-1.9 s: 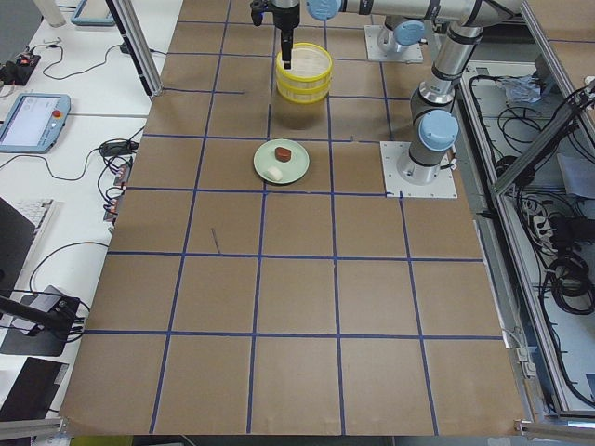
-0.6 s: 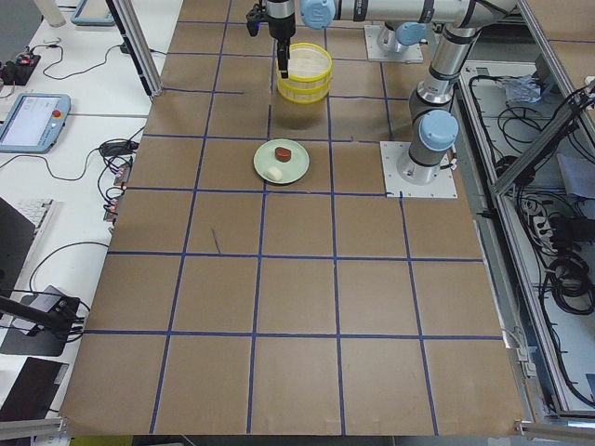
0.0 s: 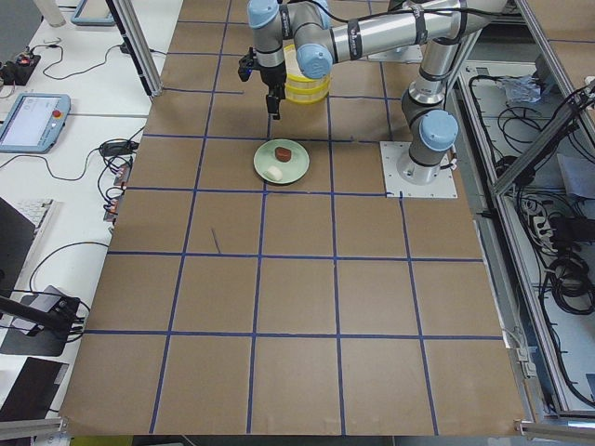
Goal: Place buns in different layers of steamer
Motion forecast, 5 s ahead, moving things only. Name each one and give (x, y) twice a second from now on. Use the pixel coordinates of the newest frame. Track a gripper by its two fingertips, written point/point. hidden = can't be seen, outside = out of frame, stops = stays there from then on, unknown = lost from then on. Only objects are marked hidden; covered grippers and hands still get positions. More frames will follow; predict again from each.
white bun: (274, 173) (274, 173) (274, 173) (274, 173) (274, 173) (274, 173) (274, 173) (273, 173) (271, 149) (275, 118) (291, 85)
yellow steamer layer: (304, 66) (304, 66) (304, 66) (302, 59) (300, 52) (300, 42) (299, 38) (299, 37) (300, 35) (300, 33) hidden
robot's left gripper: (278, 118)/(283, 100) (271, 143)/(277, 125) (271, 151)/(276, 134) (273, 165)/(279, 148) (273, 170)/(280, 154) (273, 177)/(280, 162) (274, 177)/(279, 167) (276, 172)/(276, 171) (271, 158)/(271, 157) (279, 108)/(279, 107) (296, 75)/(295, 74)
robot's right gripper: (301, 40)/(302, 27) (305, 52)/(306, 39) (306, 52)/(306, 44) (305, 46)/(305, 45) (301, 33)/(301, 32) (301, 22)/(301, 21) (301, 21)/(301, 20) (301, 21)/(301, 20) (301, 20)/(301, 19) (301, 10)/(300, 9) outside

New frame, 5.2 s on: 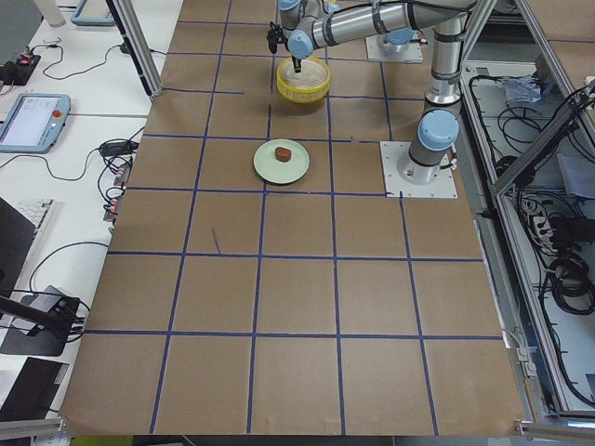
brown bun: (283, 153) (283, 153) (283, 153) (283, 153) (283, 153) (283, 153) (283, 153) (279, 148) (277, 140) (280, 120) (284, 100)
yellow steamer layer: hidden hidden hidden (303, 45) (304, 59) (303, 61) stops
robot's left gripper: (298, 73)/(298, 71) (297, 76)/(296, 62) (280, 92)/(281, 76) (266, 125)/(271, 108) (267, 146)/(273, 129) (275, 158)/(280, 141) (282, 161)/(286, 146) (282, 156)/(283, 151) (275, 144)/(276, 142) (272, 136)/(272, 134) (278, 110)/(279, 108)
robot's right gripper: outside outside (305, 9)/(305, 8) (304, 31)/(304, 30) (308, 43)/(308, 42) (308, 45)/(308, 44) (307, 46)/(307, 45) (308, 48)/(308, 47) (309, 49)/(310, 48) (304, 51)/(306, 41) (297, 26)/(299, 11)

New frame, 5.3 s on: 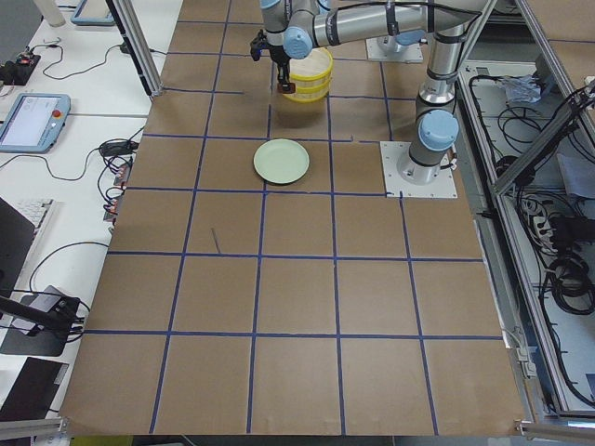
brown bun: (286, 87) (292, 76) (297, 65) (302, 56) stops
robot's left gripper: (288, 92)/(288, 90) (300, 71)/(300, 70) (303, 63)/(303, 61) (304, 62)/(303, 53) (300, 67)/(298, 51) (290, 68)/(291, 51) (281, 77)/(281, 58) (286, 79)/(285, 61) (290, 77)/(289, 58) stops
robot's right gripper: (297, 5)/outside outside stops

